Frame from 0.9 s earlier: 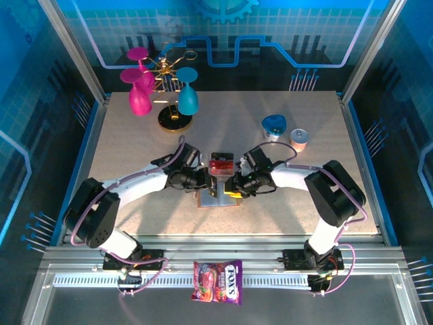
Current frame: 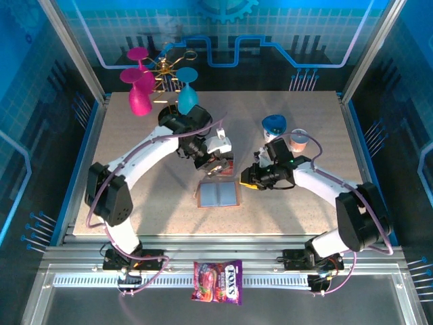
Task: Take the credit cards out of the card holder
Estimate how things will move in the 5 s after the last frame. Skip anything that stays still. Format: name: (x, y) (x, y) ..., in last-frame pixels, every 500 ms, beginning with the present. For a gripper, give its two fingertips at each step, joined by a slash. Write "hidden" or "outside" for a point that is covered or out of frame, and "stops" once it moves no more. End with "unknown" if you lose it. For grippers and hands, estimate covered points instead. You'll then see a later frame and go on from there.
black credit card: (217, 167) (215, 157) (220, 153) (222, 154) stops
robot's left gripper: (216, 167)/(216, 167) (213, 158)/(213, 159) (219, 151)/(219, 151) (222, 151)/(222, 151) (221, 152)/(221, 152) (222, 151)/(222, 152) (222, 150)/(222, 153) (225, 157)/(225, 161) (229, 159)/(232, 162) (233, 182)/(236, 182) (229, 195)/(233, 194)
robot's right gripper: (240, 182)/(246, 184) (248, 185)/(254, 187) (254, 182)/(259, 186) (257, 182)/(262, 186) (259, 183)/(264, 186) (259, 183)/(264, 186) (259, 183)/(264, 186) (258, 182)/(263, 186) (250, 184)/(255, 187) (245, 186)/(250, 189) (244, 186)/(249, 189)

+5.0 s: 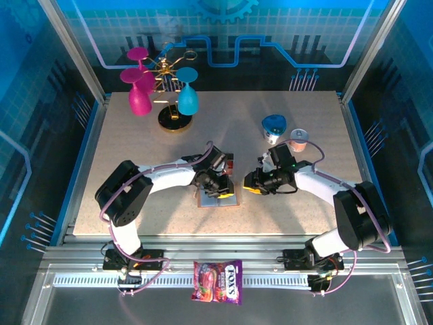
robot's left gripper: (229, 195)/(232, 194) (224, 198)/(226, 197) (223, 198)/(225, 198) (220, 199)/(222, 199) (217, 200)/(218, 200) (217, 201)/(218, 201) (218, 201)/(219, 201) (212, 184)/(216, 183) (168, 171)/(188, 168) (131, 171)/(155, 167) (132, 157)/(156, 154)
robot's right gripper: (243, 186)/(249, 189) (238, 192)/(241, 193) (234, 195)/(237, 196) (235, 195)/(238, 197) (235, 195)/(238, 197) (232, 194)/(233, 195) (230, 197)/(231, 197) (237, 184)/(239, 185) (261, 176)/(271, 180) (288, 163)/(310, 168) (289, 156)/(312, 156)

